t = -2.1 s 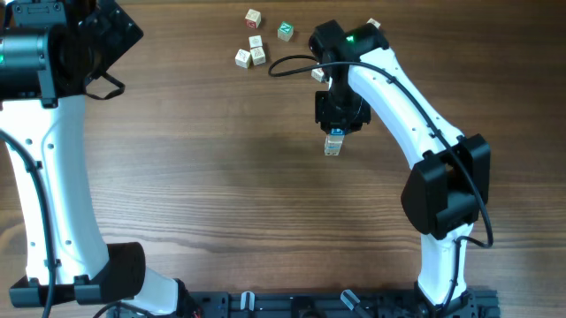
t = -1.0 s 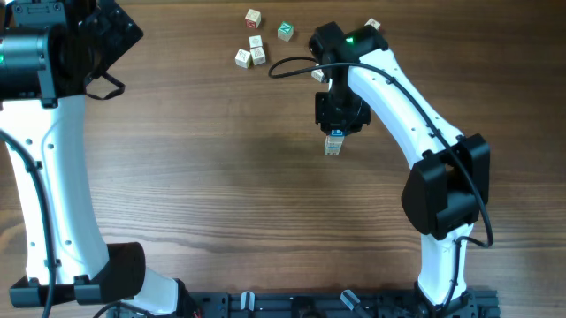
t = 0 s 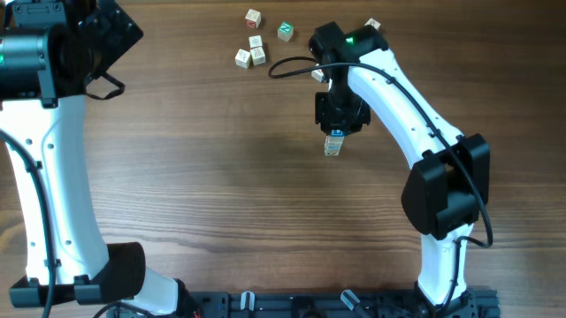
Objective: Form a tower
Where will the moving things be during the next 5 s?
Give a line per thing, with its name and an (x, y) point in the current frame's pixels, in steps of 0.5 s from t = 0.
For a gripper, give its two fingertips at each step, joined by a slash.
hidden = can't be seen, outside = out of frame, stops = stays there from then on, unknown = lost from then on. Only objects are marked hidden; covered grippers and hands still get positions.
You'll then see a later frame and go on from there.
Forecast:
robot's right gripper: (330, 133)/(343, 133) (327, 133)/(346, 133) (320, 132)/(352, 133) (318, 132)/(346, 131) (316, 129)/(343, 128) (311, 129)/(351, 129) (318, 102)/(363, 105) (290, 113)/(290, 112) (295, 171)/(295, 171) (317, 175)/(317, 175) (314, 181)/(314, 181)

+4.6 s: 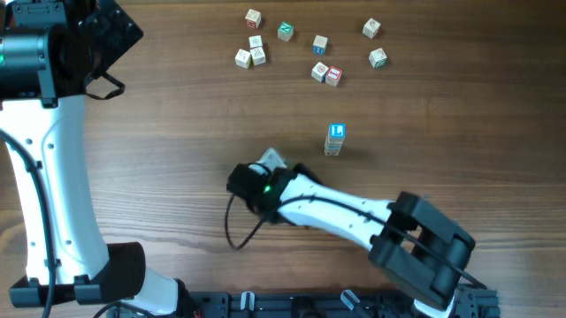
robot's right gripper: (308, 180)/(309, 180) (314, 175)/(315, 175) (321, 162)/(321, 162) (328, 157)/(328, 157) (327, 157)/(328, 156) (327, 155)/(327, 155) (310, 185)/(310, 185) (379, 101)/(379, 101) (361, 136)/(361, 136) (351, 142)/(351, 142) (351, 139)/(352, 139)

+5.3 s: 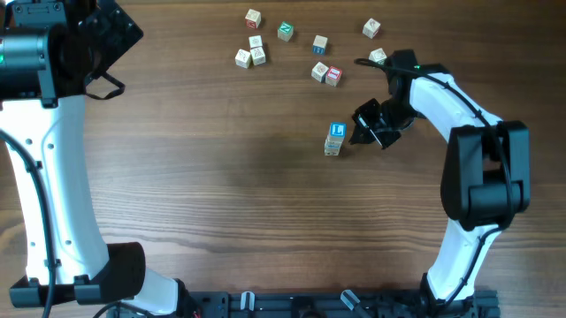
robot's right gripper: (352, 142)/(352, 142) (345, 142)/(345, 143) (342, 139)/(343, 140) (342, 138)/(342, 139) (341, 138)/(341, 138) (341, 137)/(341, 138) (355, 131)/(355, 132) (363, 87)/(374, 98) (354, 30)/(386, 34) (370, 59)/(394, 55) (377, 61)/(386, 60)

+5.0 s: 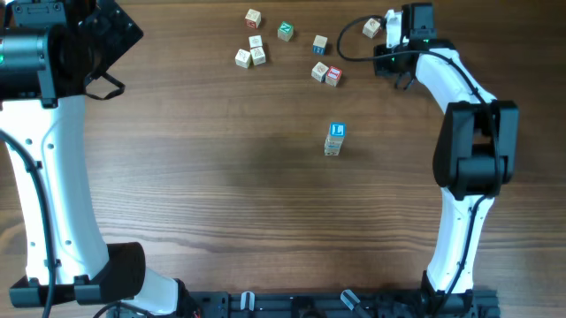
wooden block with green letter: hidden (393, 110) (394, 125) (394, 125) (394, 125) (394, 125) (395, 120) (401, 104) (348, 114) (348, 117) (346, 119)
robot's right gripper: (377, 61)/(386, 60) (389, 103)/(399, 104) (386, 121)/(406, 124) (390, 120)/(401, 121) (386, 119)/(405, 121) (387, 126)/(402, 127) (389, 123)/(401, 124) (395, 102)/(406, 103) (342, 113)/(355, 114) stops

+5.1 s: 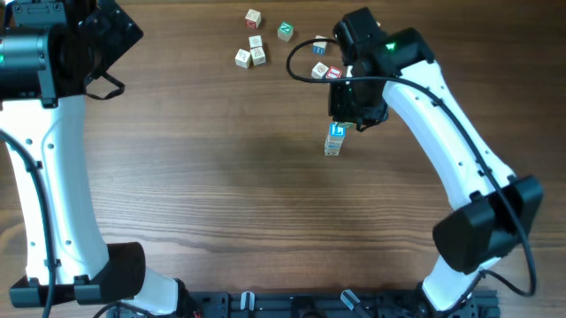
robot's right gripper: (338, 117)/(351, 119) (335, 121)/(347, 123) (333, 124)/(345, 126) (332, 125)/(346, 127) (328, 124)/(348, 127) (317, 121)/(358, 130) (324, 96)/(370, 107) (407, 99)/(436, 119) (406, 114)/(406, 115) (279, 91)/(279, 91) (272, 124)/(273, 124)

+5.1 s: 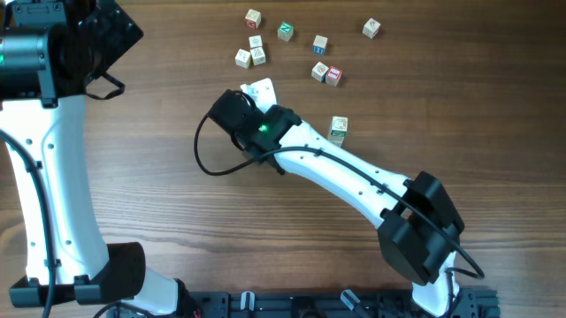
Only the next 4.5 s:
robot's right gripper: (279, 126)/(279, 126) (301, 138)/(301, 138) (313, 141)/(313, 141) (315, 142)/(315, 142) (319, 142)/(319, 142) (323, 142)/(324, 142) (323, 142)/(324, 142) (323, 140)/(323, 140) (316, 63)/(316, 63) (380, 104)/(380, 104)

